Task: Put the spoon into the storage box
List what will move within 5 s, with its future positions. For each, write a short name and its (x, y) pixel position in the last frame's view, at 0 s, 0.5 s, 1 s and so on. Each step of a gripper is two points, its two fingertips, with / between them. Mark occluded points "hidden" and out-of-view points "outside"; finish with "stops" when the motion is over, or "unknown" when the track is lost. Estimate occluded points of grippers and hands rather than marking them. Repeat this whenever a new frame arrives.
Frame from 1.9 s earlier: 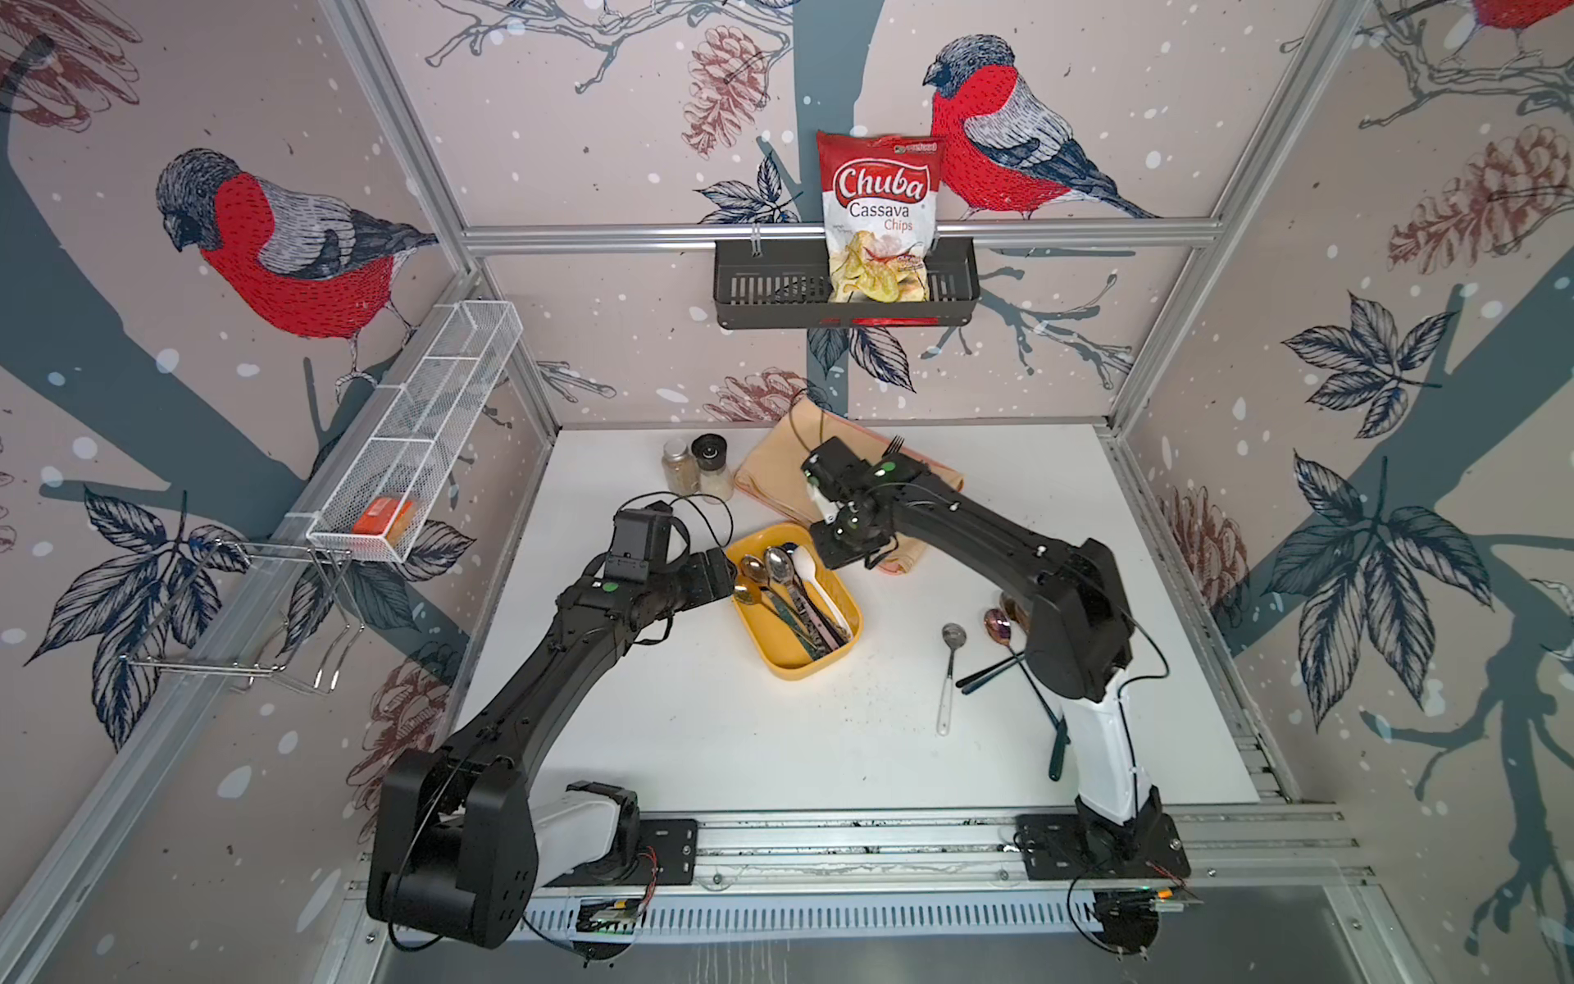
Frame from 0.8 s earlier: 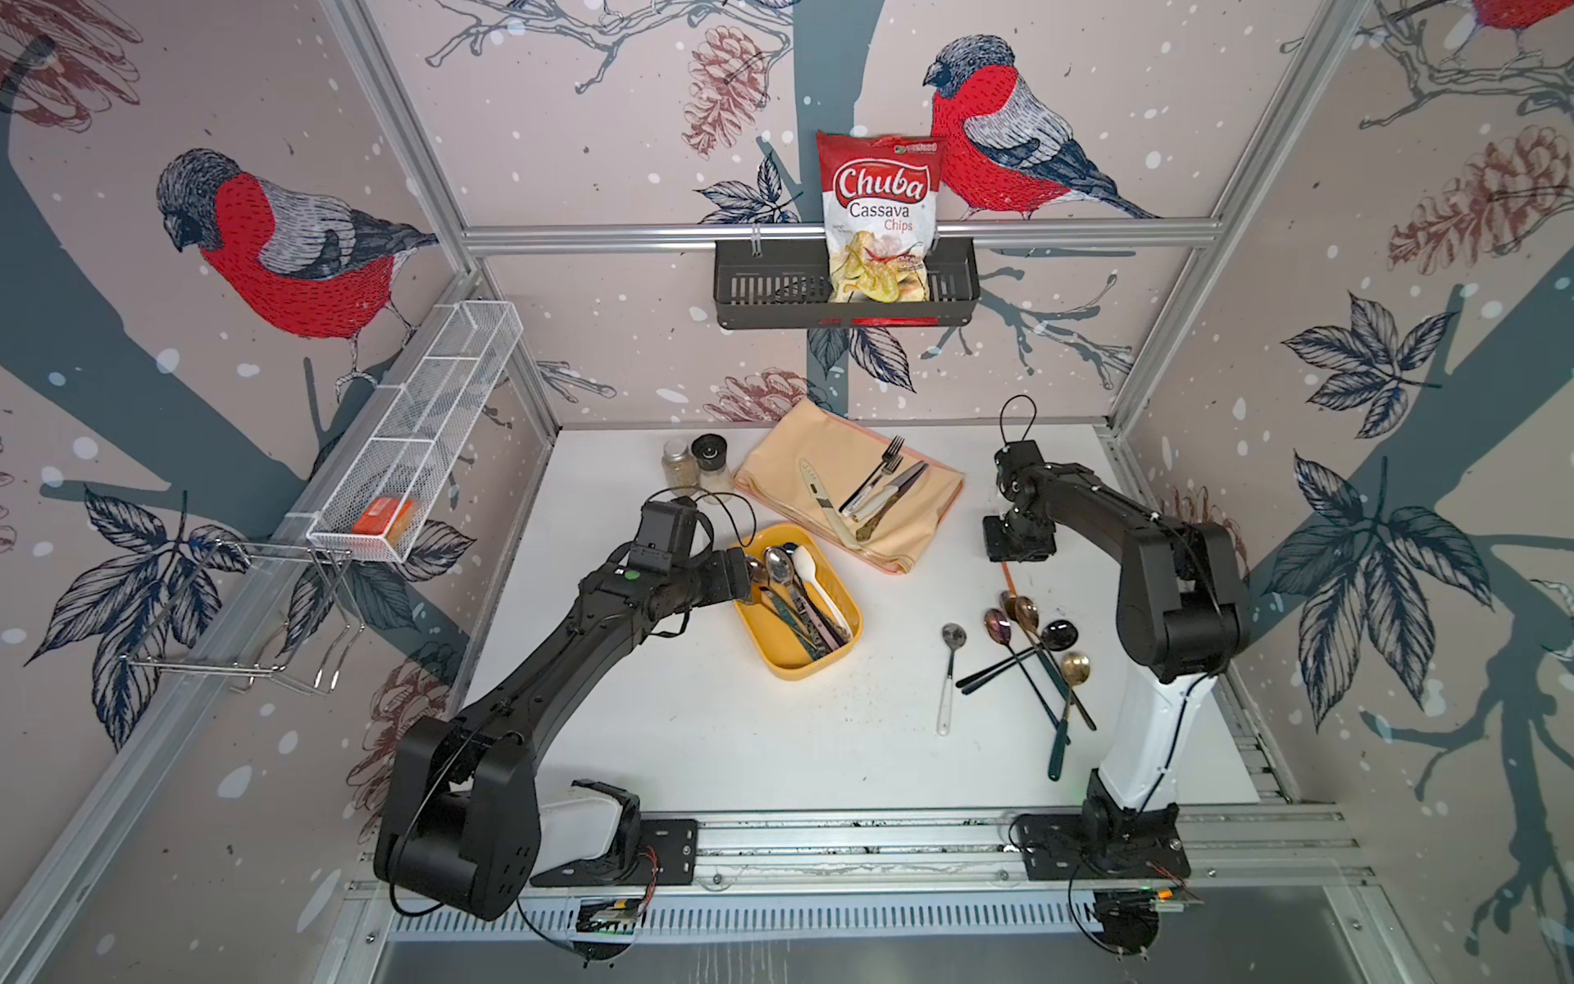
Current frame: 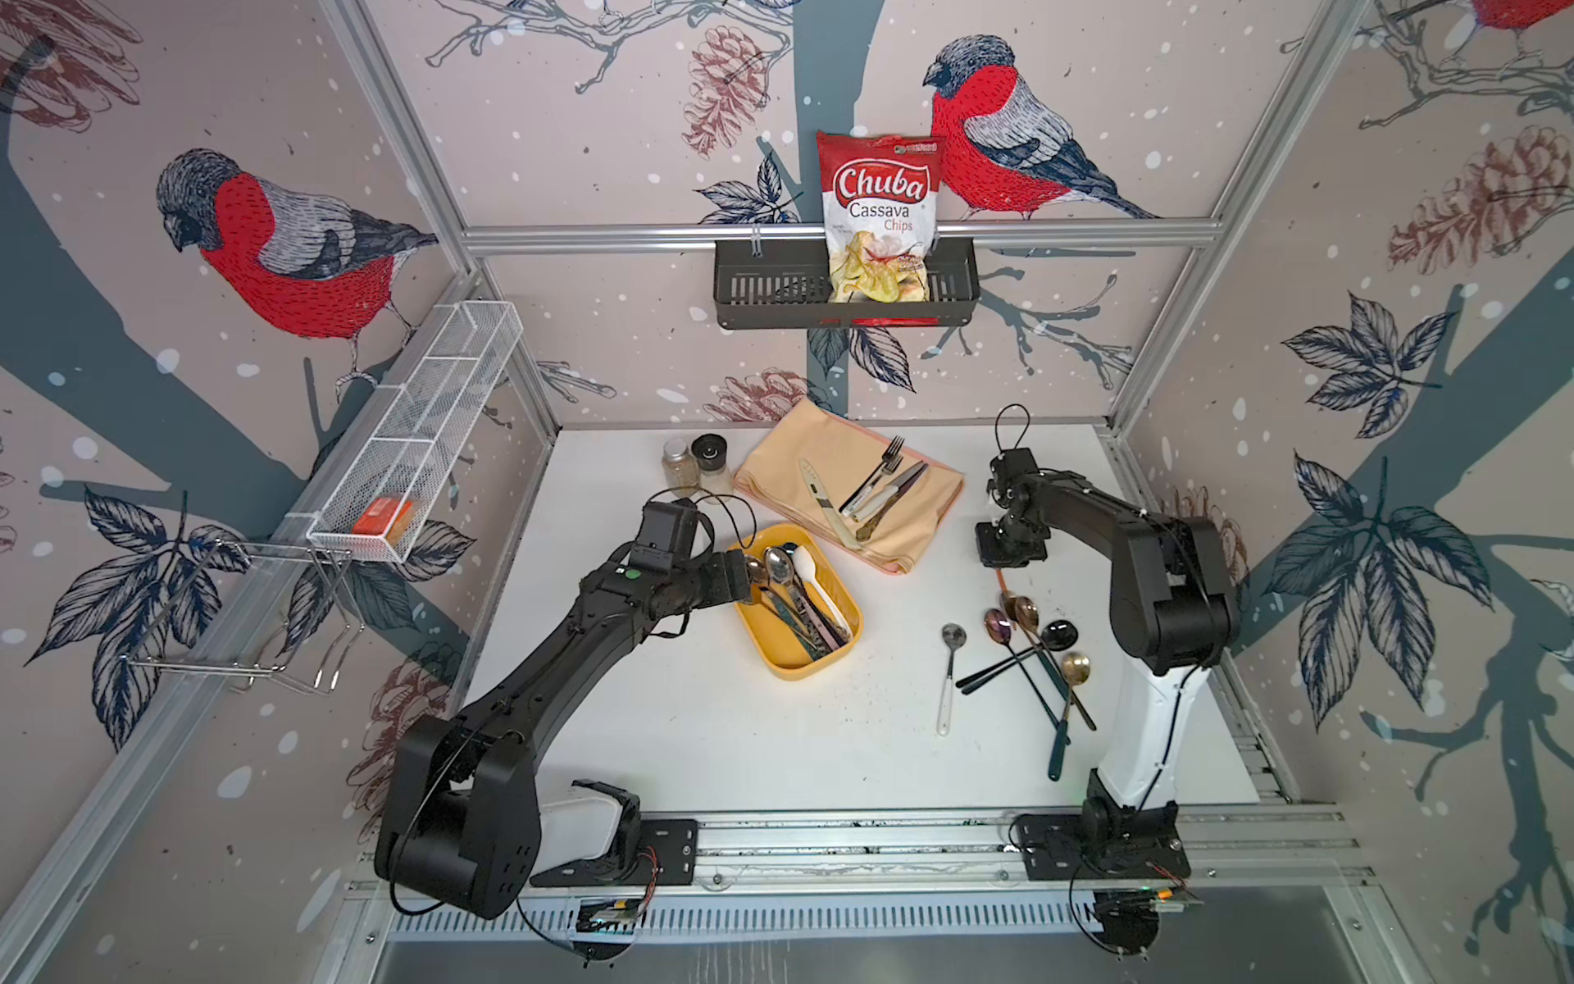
orange plastic spoon: (1001, 576) (991, 563) (959, 541) (858, 563) (840, 578) (822, 592) (805, 597) stops
robot's left gripper: (703, 584)/(751, 572) (697, 589)/(746, 577) (681, 613)/(724, 592) (684, 623)/(725, 601) (681, 631)/(722, 608) (679, 632)/(720, 608) (683, 610)/(728, 592) (707, 595)/(755, 587) (711, 609)/(760, 603) stops
robot's right gripper: (991, 566)/(997, 566) (979, 537)/(983, 537) (942, 506)/(946, 505) (837, 530)/(840, 529) (803, 571)/(806, 569) (795, 584)/(802, 582) (798, 567)/(815, 561) (903, 596)/(926, 594) (936, 652)/(959, 652) (938, 665)/(957, 666) (941, 667)/(951, 668)

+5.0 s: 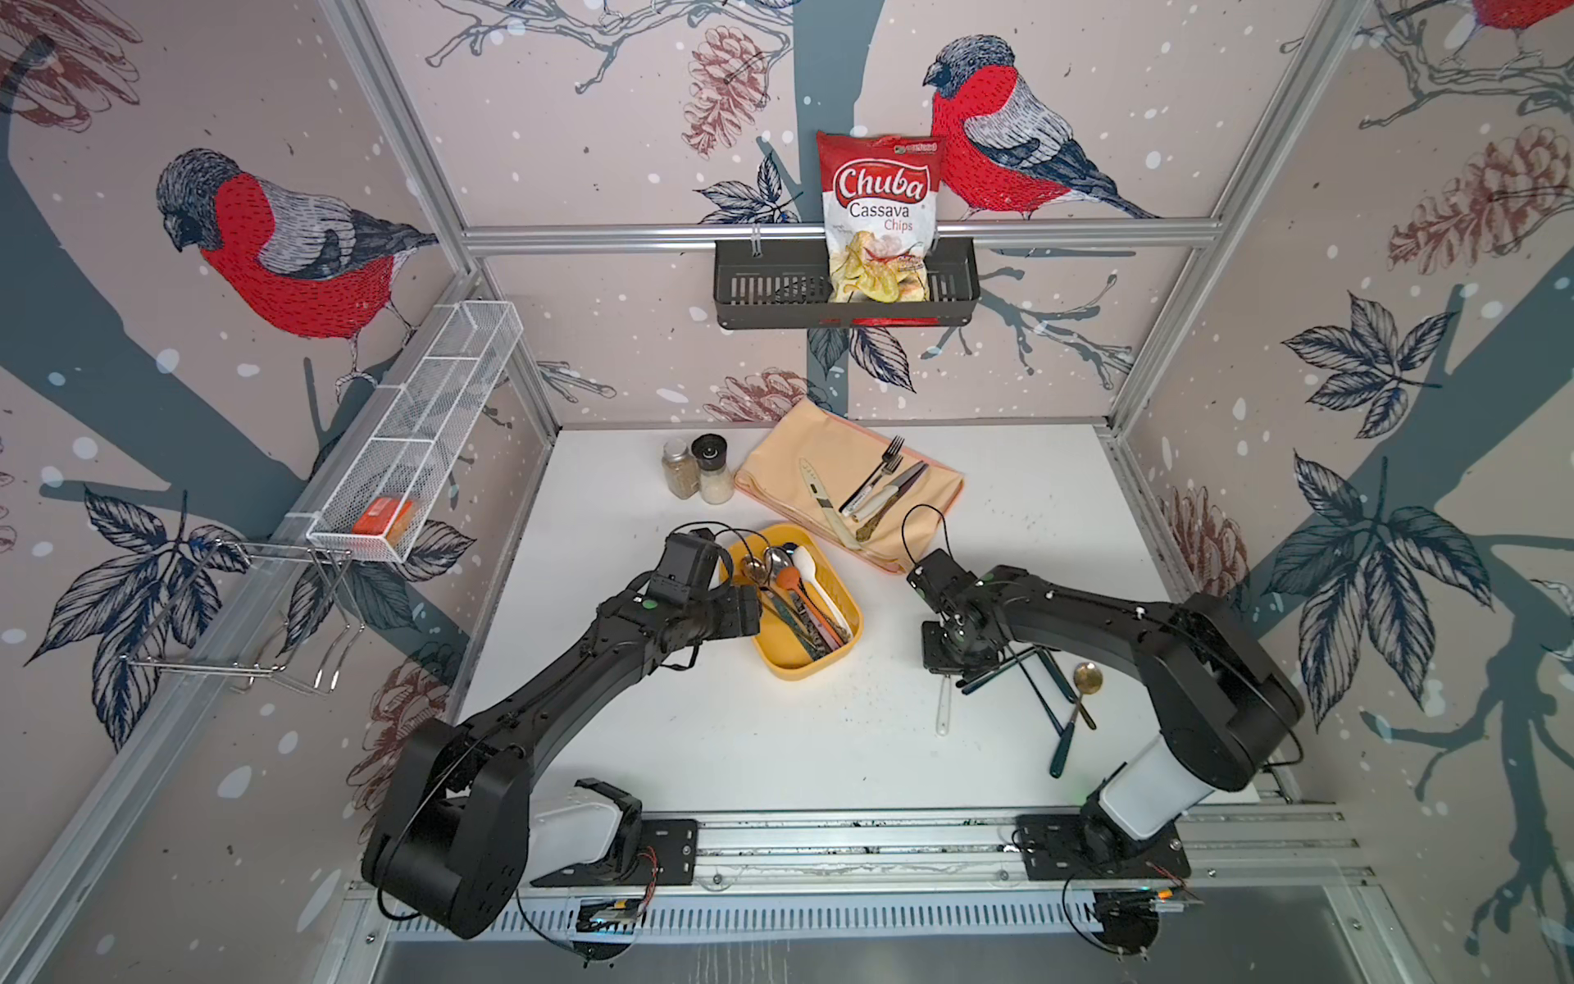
steel spoon with white handle: (949, 674) (942, 669) (932, 654) (888, 598) (817, 588) (809, 600) stops
robot's left gripper: (711, 613)/(760, 607) (711, 612)/(760, 606) (696, 606)/(747, 597) (674, 630)/(720, 608) (678, 641)/(720, 614) (680, 636)/(721, 610) (681, 633)/(722, 607) (692, 607)/(736, 588) (729, 576)/(779, 571) (750, 574)/(801, 578) (749, 575)/(799, 578)
robot's right gripper: (941, 667)/(951, 668) (942, 665)/(946, 665) (931, 638)/(934, 638) (879, 577)/(882, 577) (799, 553)/(802, 552) (791, 585)/(793, 584) (790, 596)/(797, 591) (818, 558)/(835, 552) (965, 595)/(985, 598) (995, 635)/(1014, 639) (1000, 642)/(1019, 646)

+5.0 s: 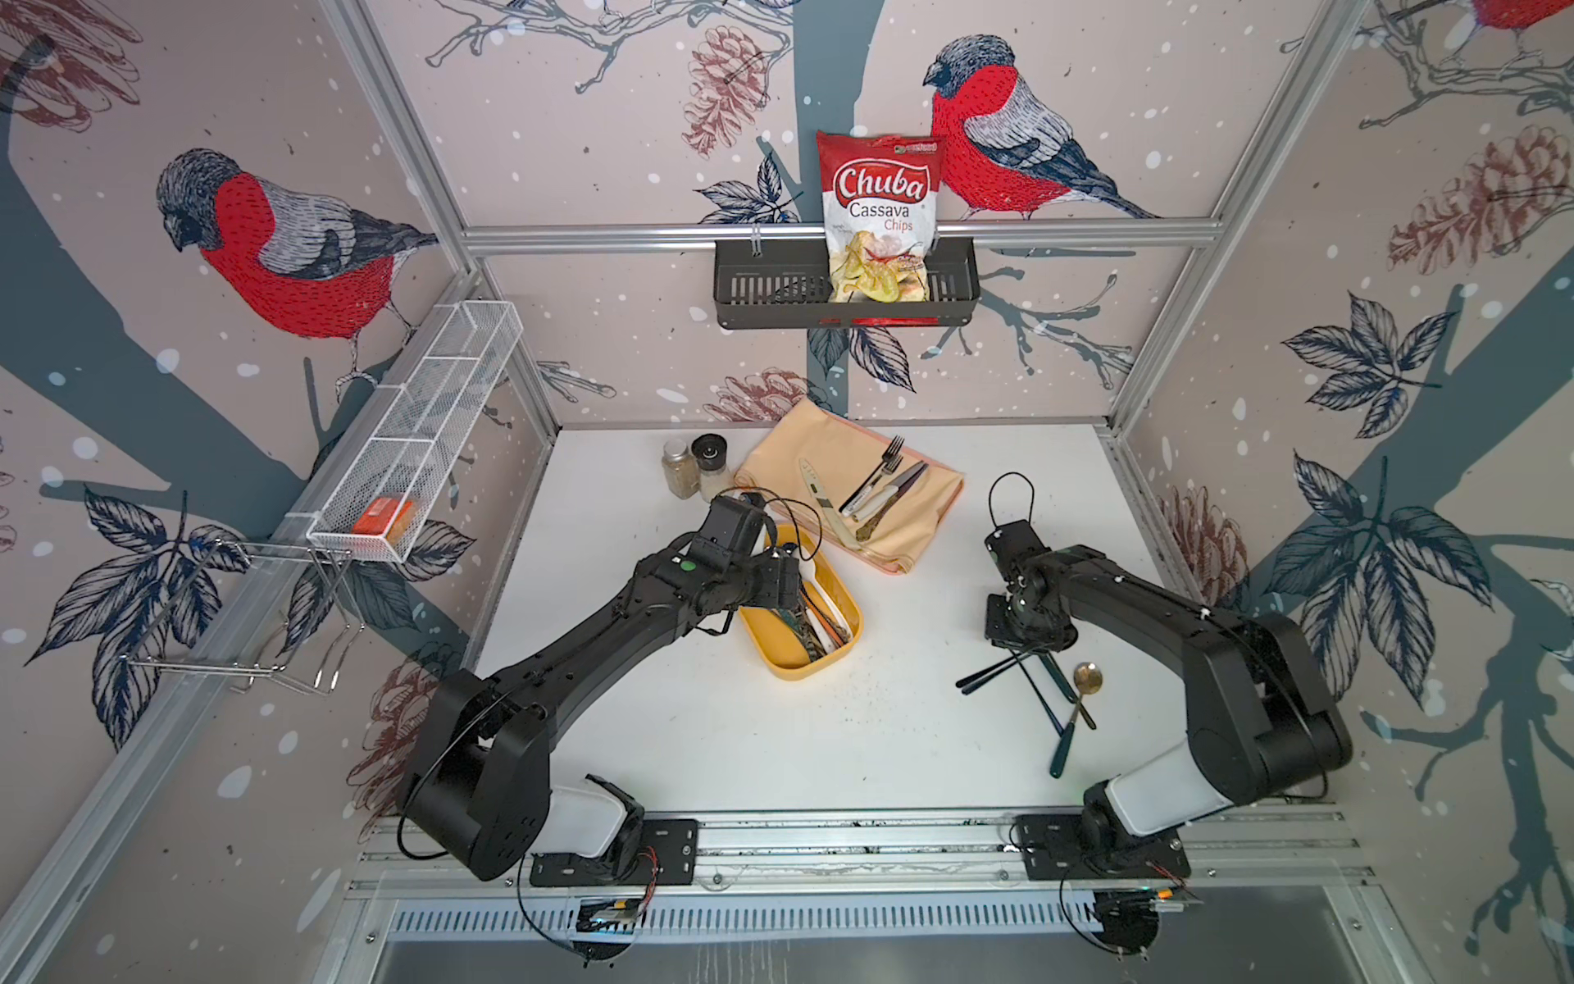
purple metallic spoon: (1026, 672) (1022, 675) (1011, 674) (991, 668) (971, 658) (931, 611) (854, 579) (815, 587) (802, 602) stops
robot's left gripper: (749, 575)/(799, 578) (748, 575)/(798, 579) (746, 575)/(797, 579) (743, 577)/(794, 580) (733, 577)/(786, 579) (694, 596)/(747, 587) (669, 622)/(717, 600) (672, 622)/(719, 600) (672, 622)/(719, 600) (672, 620)/(719, 599) (692, 601)/(739, 587)
robot's right gripper: (1000, 642)/(1019, 646) (997, 651)/(1013, 654) (988, 645)/(997, 646) (980, 640)/(984, 641) (963, 625)/(965, 625) (932, 580)/(934, 580) (839, 536)/(840, 535) (796, 552)/(797, 551) (795, 572)/(796, 572) (789, 580)/(797, 576) (812, 538)/(828, 534)

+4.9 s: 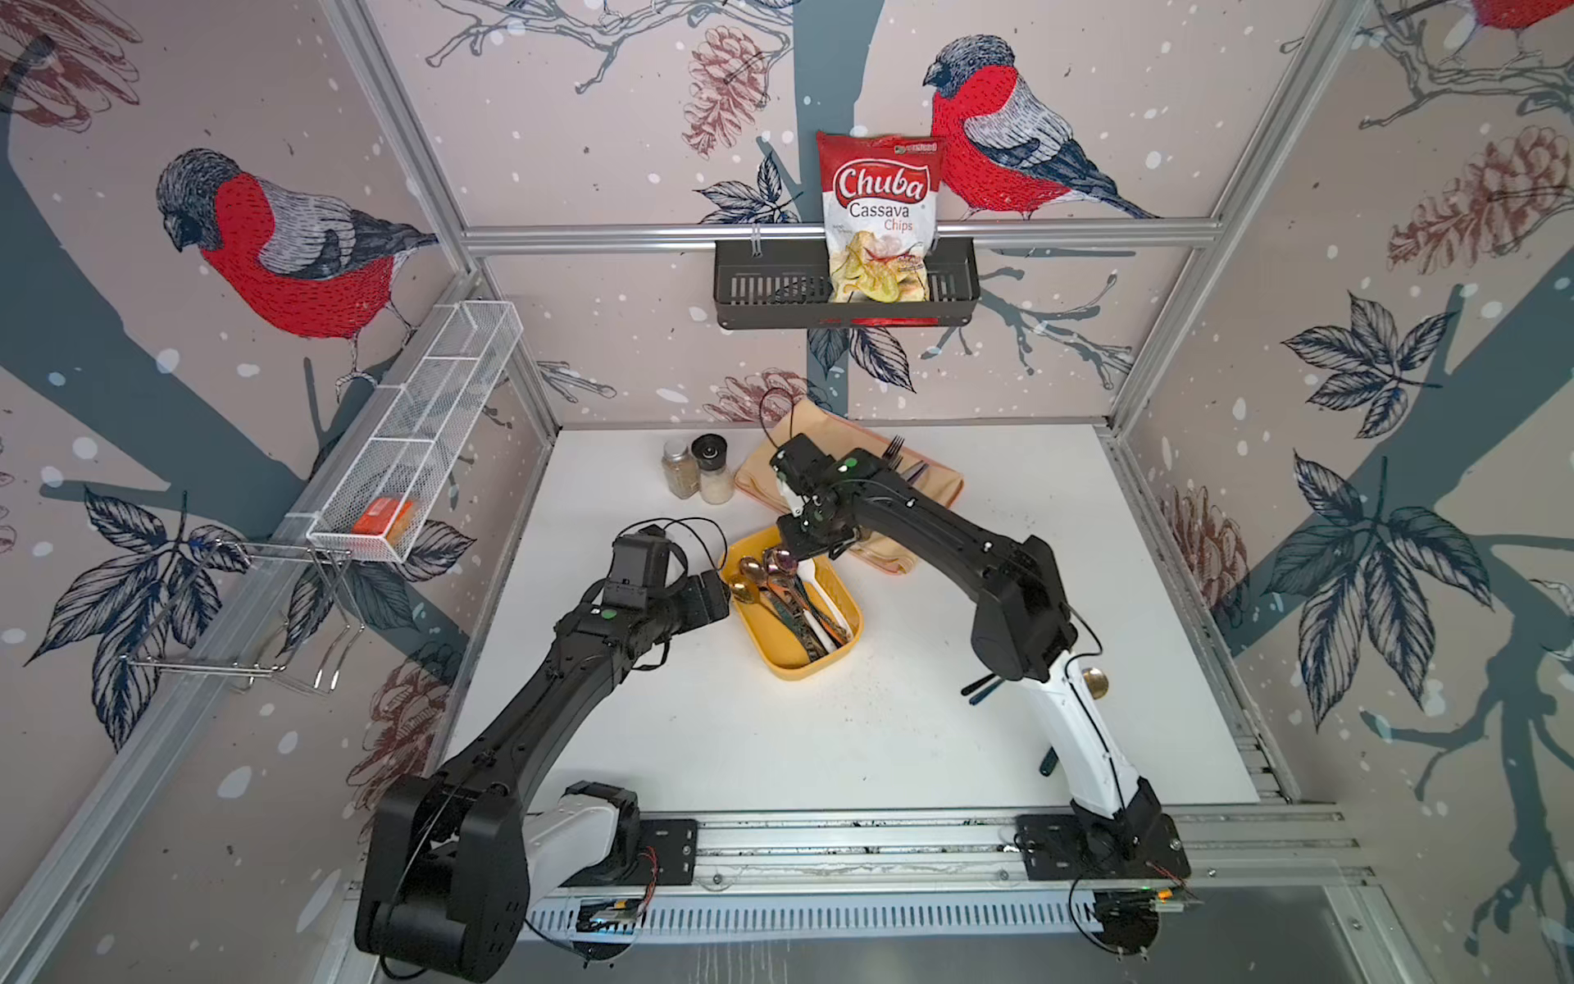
metal spoon with teal handle: hidden (1048, 657) (1048, 657) (1048, 657) (1048, 657) (1032, 654) (1016, 652) (1001, 649) (960, 622) (910, 593) (834, 568)
robot's left gripper: (681, 607)/(728, 590) (731, 583)/(781, 581) (736, 582)/(786, 582) (736, 585)/(786, 585) (735, 586)/(785, 586) (733, 587)/(783, 586) (732, 587)/(783, 587) (730, 586)/(781, 585) (709, 594)/(760, 588) (680, 618)/(729, 601) (673, 641)/(717, 615)
robot's right gripper: (793, 552)/(808, 547) (924, 564)/(942, 564) (1000, 622)/(1020, 625) (1017, 637)/(1037, 641) (1018, 639)/(1035, 643) (1014, 636)/(1022, 638) (1007, 634)/(1010, 634) (996, 628)/(998, 628) (966, 612)/(967, 613) (899, 561)/(900, 561) (820, 541)/(821, 540)

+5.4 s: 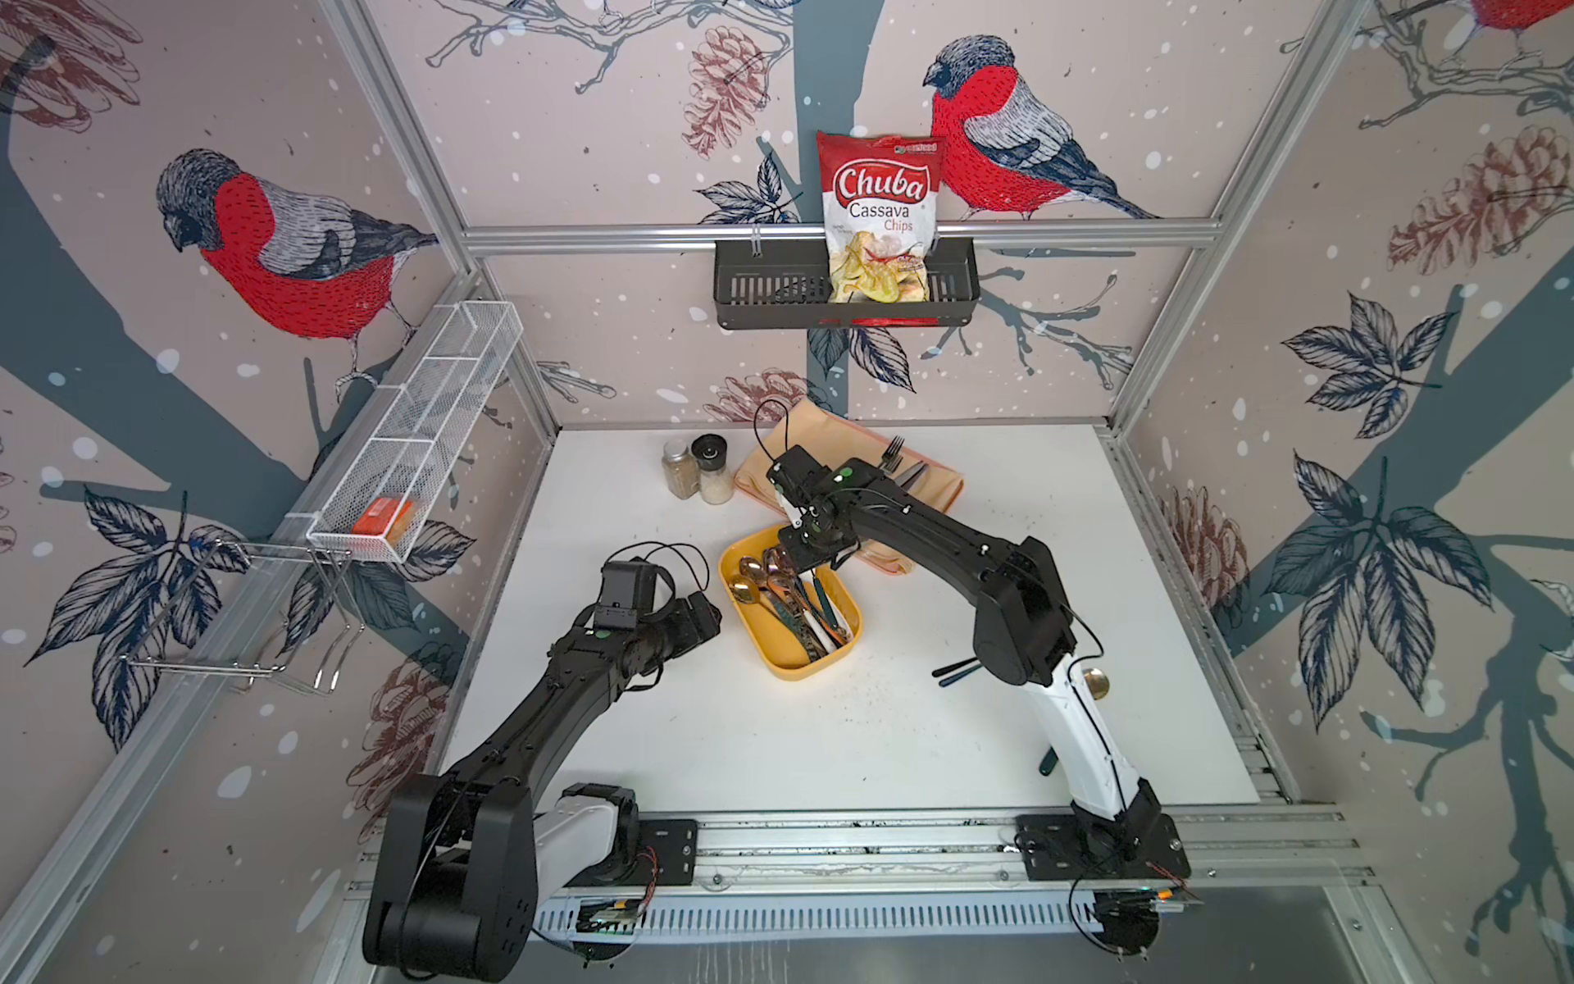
thin copper spoon: hidden hidden hidden hidden (1038, 654) (1038, 654) (1038, 654) (1031, 649) (1017, 636) (1009, 629) (1006, 627)
robot's left gripper: (675, 639)/(719, 614) (675, 629)/(719, 605) (692, 600)/(739, 585) (716, 576)/(767, 571) stops
robot's right gripper: (804, 559)/(804, 558) (801, 576)/(805, 574) (797, 552)/(812, 545) (921, 562)/(941, 558) (983, 605)/(1004, 605) (997, 620)/(1019, 621) (1002, 625)/(1023, 626) (998, 623)/(1013, 624) (985, 611)/(992, 612) stops

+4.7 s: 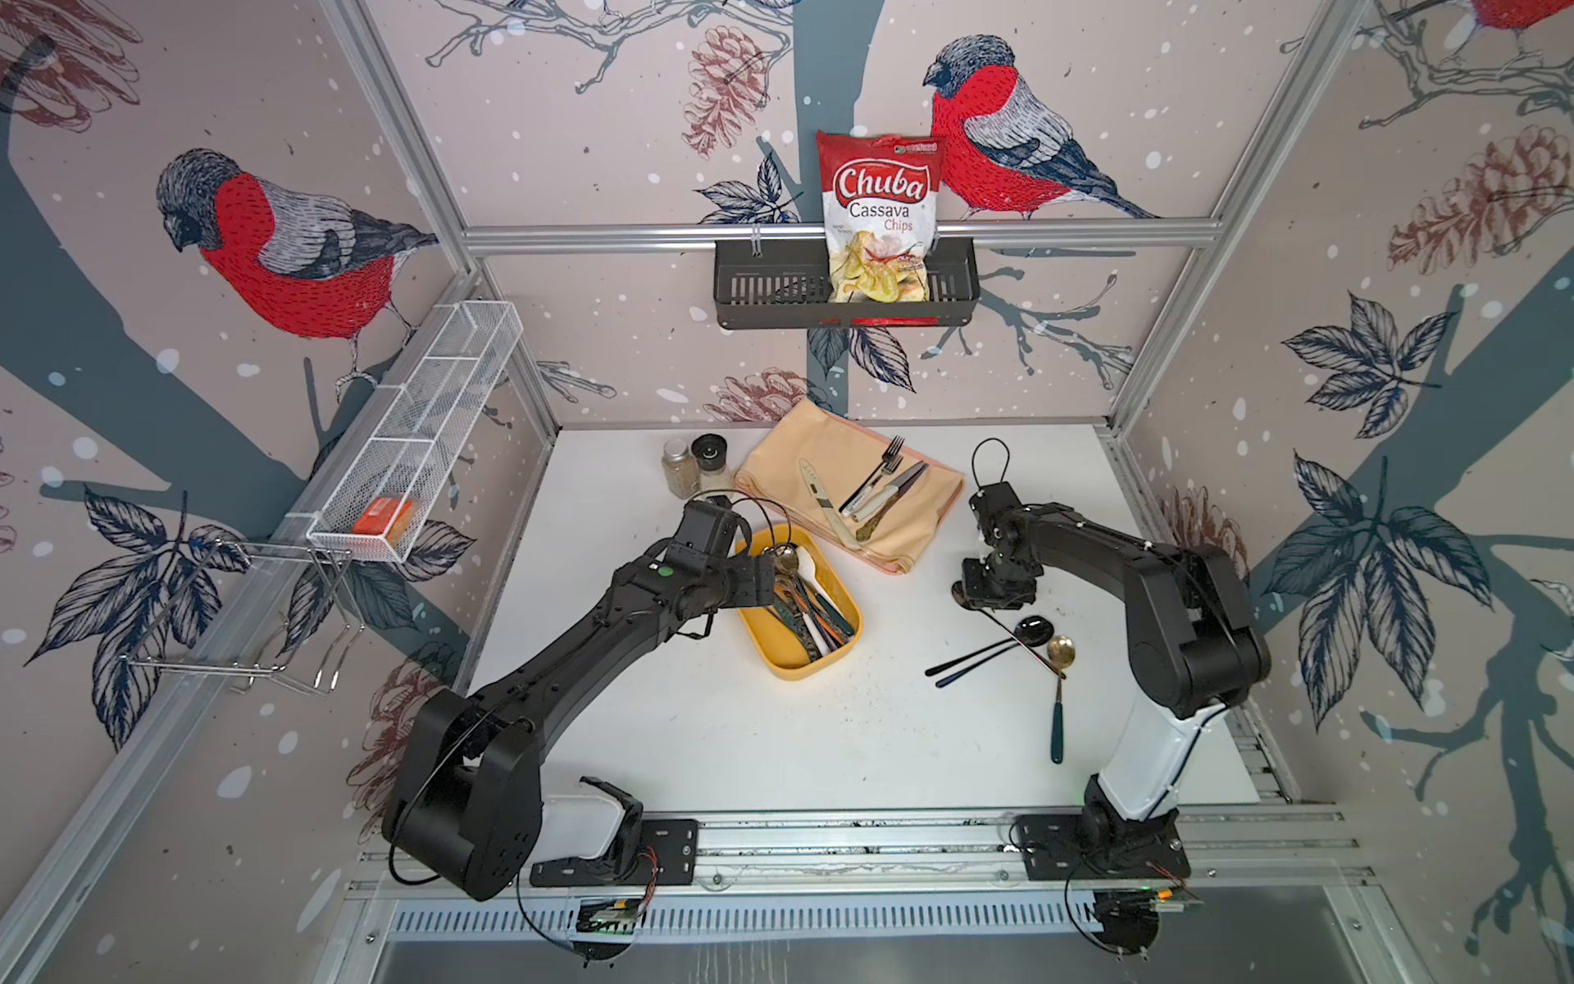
thin copper spoon: (1006, 627) (1006, 627) (1006, 627) (1005, 628) (996, 629) (986, 616) (976, 603) (898, 582) (819, 561) (809, 590) (804, 603)
gold spoon with green handle: (1058, 699) (1058, 699) (1058, 699) (1057, 699) (1042, 704) (1024, 706) (1008, 708) stops
robot's left gripper: (721, 579)/(772, 576) (720, 579)/(772, 576) (720, 579)/(772, 576) (719, 580)/(770, 577) (718, 581)/(770, 578) (717, 580)/(769, 577) (704, 580)/(757, 573) (674, 616)/(722, 596) (669, 641)/(711, 612) stops
robot's right gripper: (973, 604)/(990, 606) (978, 597)/(999, 598) (982, 617)/(1003, 615) (983, 621)/(995, 620) (981, 621)/(986, 620) (972, 601)/(975, 600) (967, 570)/(970, 569) (897, 526)/(899, 525) (803, 528)/(805, 526) (794, 563)/(797, 562) (796, 589)/(802, 586)

